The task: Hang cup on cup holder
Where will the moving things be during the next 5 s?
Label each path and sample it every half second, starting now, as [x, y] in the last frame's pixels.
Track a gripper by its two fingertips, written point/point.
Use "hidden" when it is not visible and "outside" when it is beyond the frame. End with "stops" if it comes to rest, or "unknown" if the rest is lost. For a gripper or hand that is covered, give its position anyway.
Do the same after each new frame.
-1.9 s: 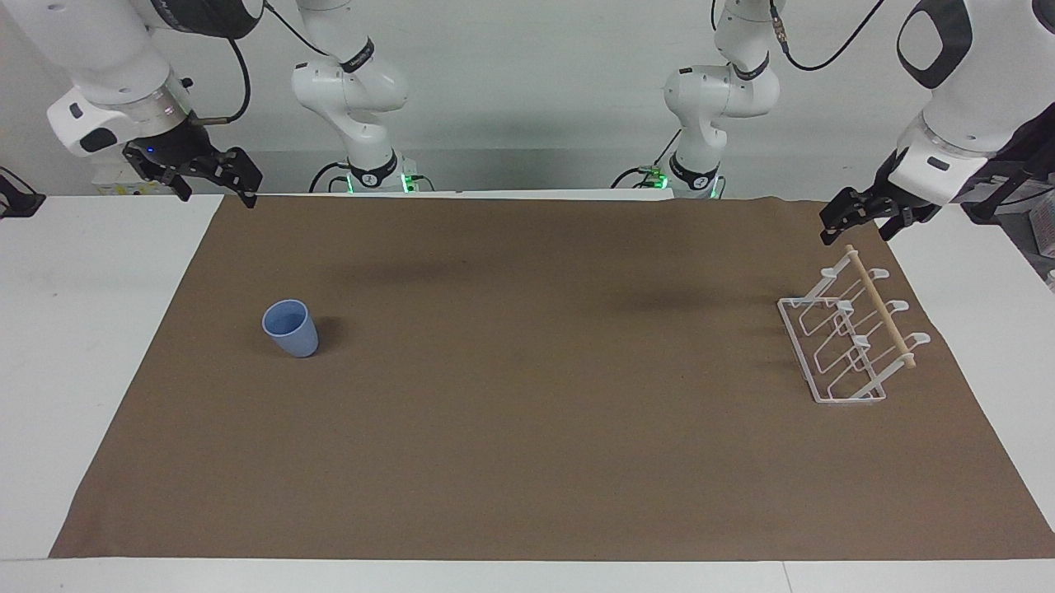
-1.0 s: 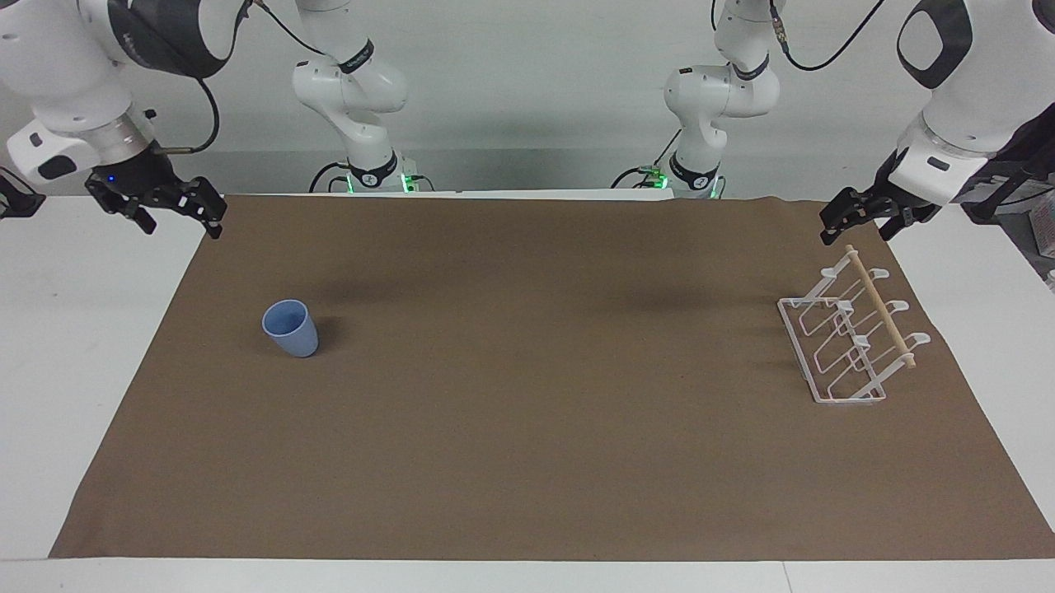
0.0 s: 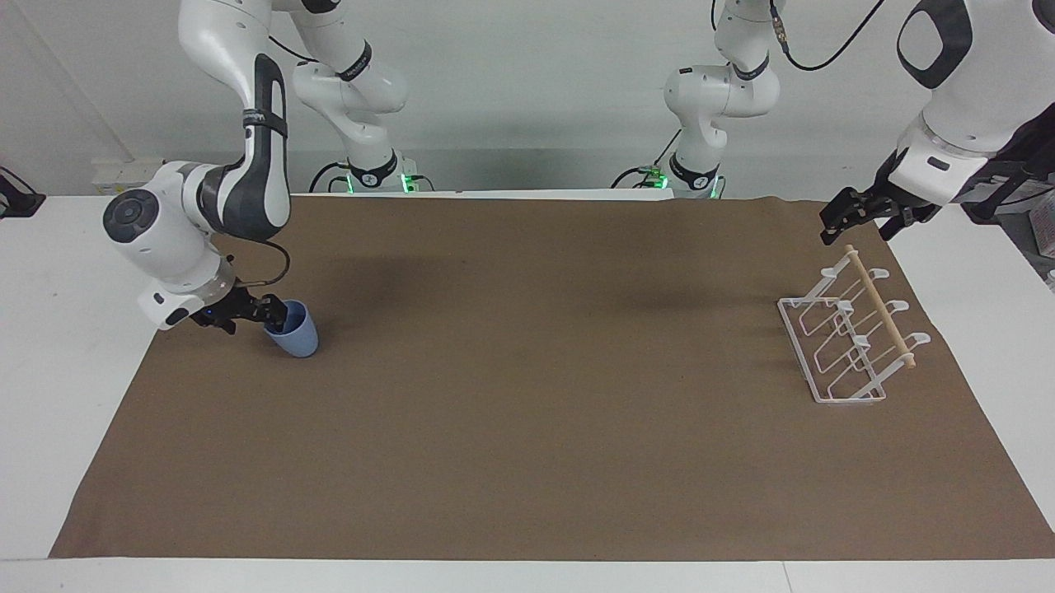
blue plastic cup: [290, 328] [290, 328] [301, 325] [363, 279] [411, 243] [489, 232] [520, 239] [540, 241] stops
robot's left gripper: [829, 239]/[884, 234] [829, 239]/[884, 234] [829, 239]/[884, 234] [829, 239]/[884, 234] [828, 238]/[883, 233] [742, 242]/[780, 222] [654, 246]/[661, 212] [613, 255]/[606, 217] [569, 253]/[561, 214] [568, 264]/[560, 224] [556, 274]/[548, 237]
robot's right gripper: [233, 329]/[278, 326] [258, 337]/[275, 334] [282, 331]/[284, 330] [346, 289]/[348, 288] [405, 253]/[406, 252] [488, 236]/[489, 235] [513, 240]/[513, 240] [535, 241]/[535, 241] stops

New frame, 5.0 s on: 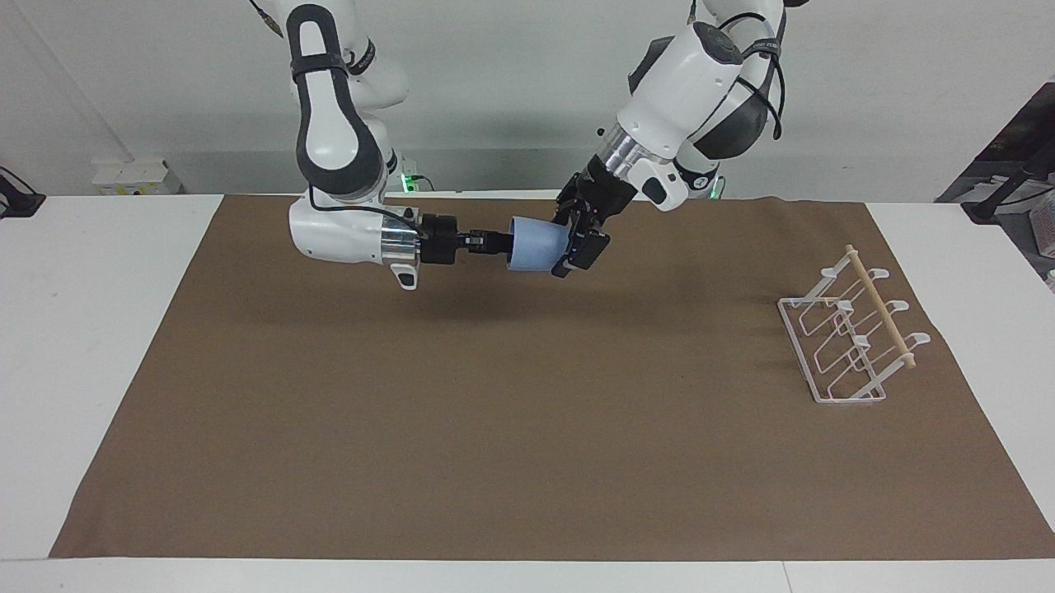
blue plastic cup: [546, 245] [544, 245] [546, 241] [661, 263] [820, 275] [875, 299] [878, 313] [882, 324] [866, 336] [847, 355] [842, 353]
robot's left gripper: [558, 273]/[550, 237] [549, 272]/[543, 241] [552, 268]/[546, 236] [675, 285]/[665, 251] [860, 294]/[838, 260] [899, 313]/[885, 276] [899, 332]/[891, 293] [905, 343]/[895, 306] [885, 352]/[877, 315] [885, 358]/[876, 312] [929, 339]/[920, 286]
robot's right gripper: [538, 245]/[539, 245] [536, 246]/[537, 246] [515, 247]/[528, 242] [413, 263]/[447, 254] [255, 258]/[306, 262] [188, 177]/[248, 187] [195, 198]/[256, 205] [186, 196]/[249, 202] stops

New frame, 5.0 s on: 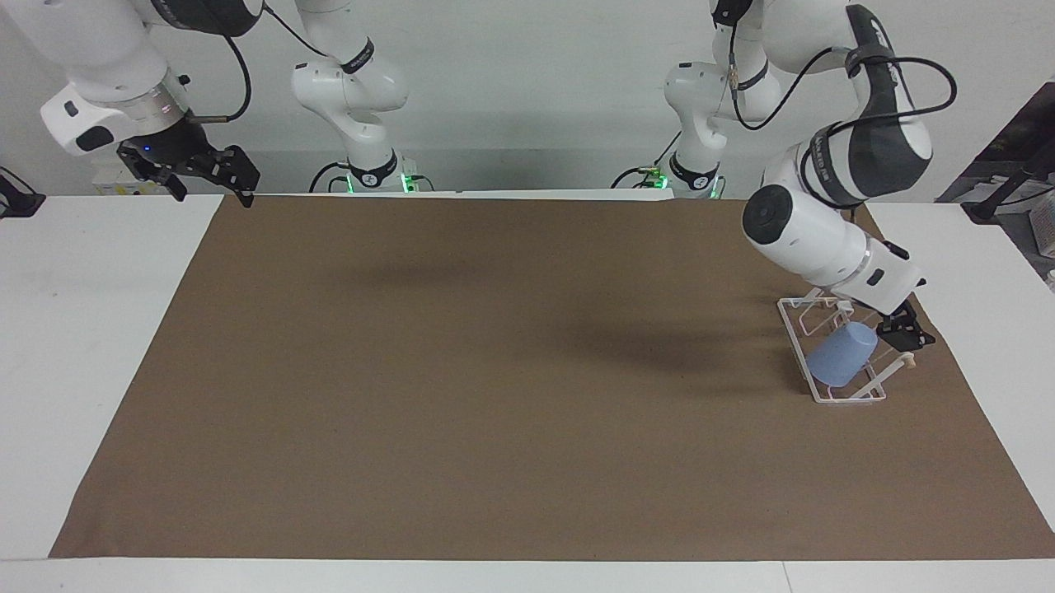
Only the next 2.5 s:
robot's left gripper: [931, 337]/[923, 283] [905, 299]/[916, 249] [820, 266]/[862, 237] [804, 225]/[862, 220] [812, 217]/[870, 214] [809, 215]/[863, 212]

